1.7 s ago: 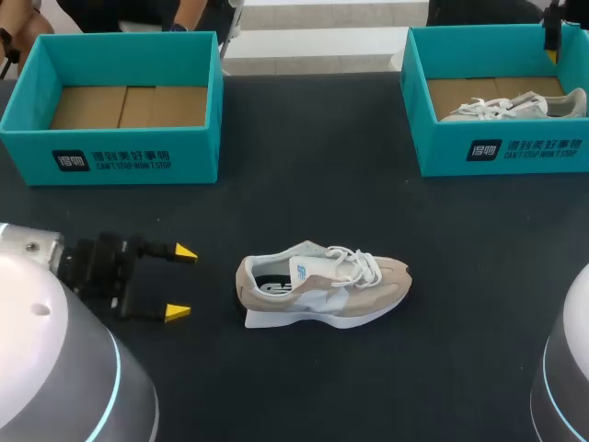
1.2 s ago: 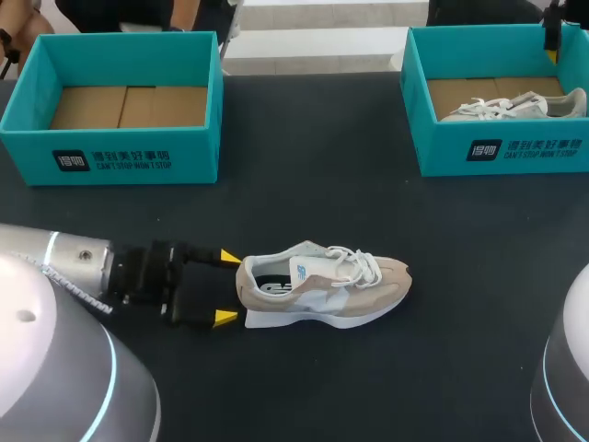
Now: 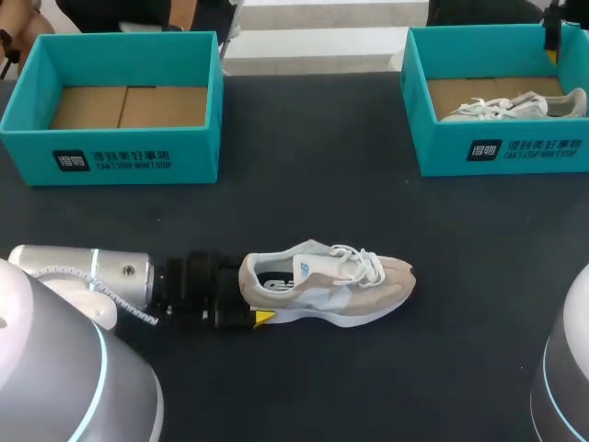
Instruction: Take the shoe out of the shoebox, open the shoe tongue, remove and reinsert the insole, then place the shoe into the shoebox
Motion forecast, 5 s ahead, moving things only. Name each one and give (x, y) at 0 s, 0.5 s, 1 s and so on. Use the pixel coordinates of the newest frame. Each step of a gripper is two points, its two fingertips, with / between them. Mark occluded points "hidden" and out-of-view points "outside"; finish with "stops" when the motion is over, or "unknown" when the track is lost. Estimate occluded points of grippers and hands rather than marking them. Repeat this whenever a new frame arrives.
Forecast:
robot's right gripper: (559, 65)/outside (559, 65)/outside (553, 63)/outside (450, 121)/(502, 122) (407, 160)/(456, 164) (407, 160)/(457, 164) (376, 184)/(428, 184) (319, 210)/(373, 211) (279, 258)/(333, 255) (267, 268)/(319, 262) (265, 269)/(317, 261)

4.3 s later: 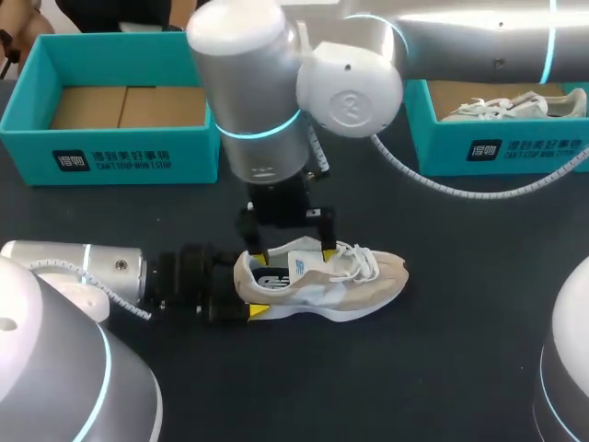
robot's right gripper: (270, 266)/(323, 263) (265, 269)/(318, 261) (265, 265)/(317, 256) (269, 276)/(316, 260) (280, 281)/(325, 264) (289, 282)/(333, 264) (311, 272)/(334, 263) (324, 267)/(326, 266) (327, 266)/(328, 266) (351, 247)/(352, 247) (373, 246)/(375, 246)

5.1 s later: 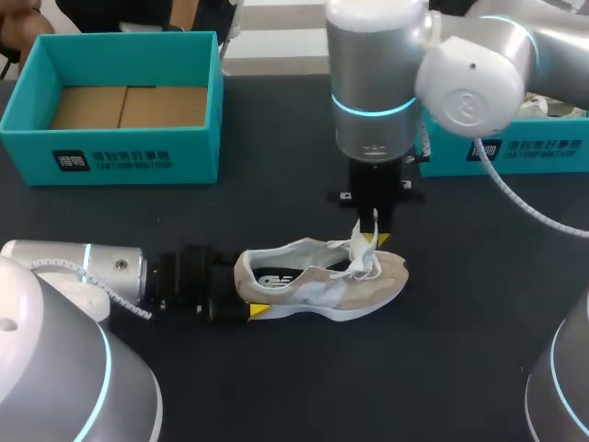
robot's right gripper: (374, 246)/(376, 246) (378, 244)/(380, 244) (381, 255)/(383, 256) (380, 262)/(388, 266) (389, 249)/(417, 266) (391, 211)/(431, 229) (351, 212)/(395, 206) (351, 219)/(364, 206) (354, 212)/(355, 212) (327, 211)/(327, 211) (288, 240)/(288, 240)

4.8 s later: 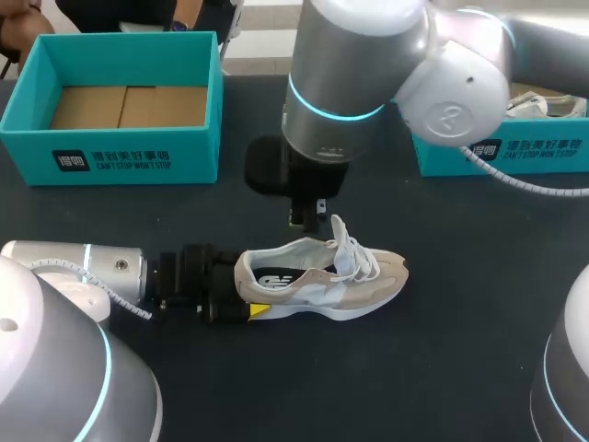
robot's right gripper: (299, 226)/(299, 226) (276, 253)/(276, 253) (271, 253)/(271, 253) (284, 275)/(284, 275) (288, 279)/(288, 279) (302, 277)/(303, 267) (295, 286)/(295, 275) (287, 292)/(287, 291) (284, 271)/(284, 271) (279, 267)/(279, 267) (296, 263)/(296, 262)

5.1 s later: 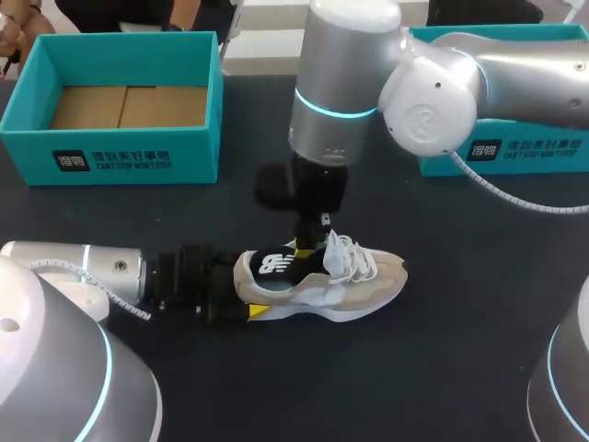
black insole with white logo: (316, 274) (310, 268) (303, 263) (292, 261) (281, 259) (277, 258) stops
robot's right gripper: (300, 260)/(300, 259) (285, 242)/(285, 242) (295, 240)/(294, 240) (264, 239)/(264, 239) (258, 260)/(257, 240) (275, 267)/(270, 229) (273, 265)/(270, 232) (281, 248)/(276, 228) (263, 244)/(258, 235) (258, 258)/(252, 253) (250, 257)/(249, 256)

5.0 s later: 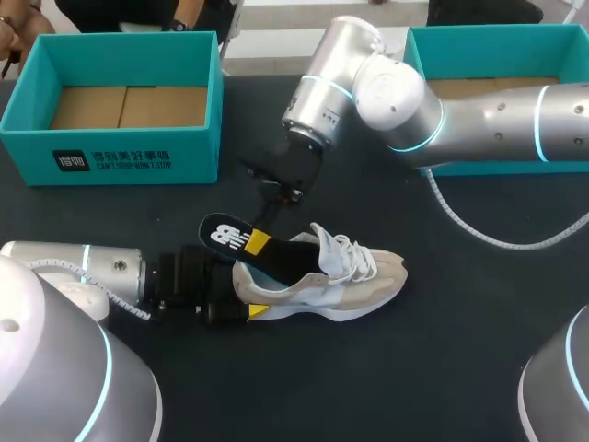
black insole with white logo: (274, 255) (261, 208) (248, 160) (235, 112) (233, 94) (232, 78) (240, 69) (247, 59) (271, 45) (306, 56) (345, 91)
robot's right gripper: (250, 257)/(249, 256) (229, 199)/(229, 198) (219, 109)/(219, 108) (215, 96)/(216, 95) (217, 75)/(217, 74) (216, 46)/(217, 46) (216, 44)/(216, 44) (218, 36)/(218, 36) (249, 2)/(249, 3) (282, 12)/(283, 12) (326, 43)/(326, 43)

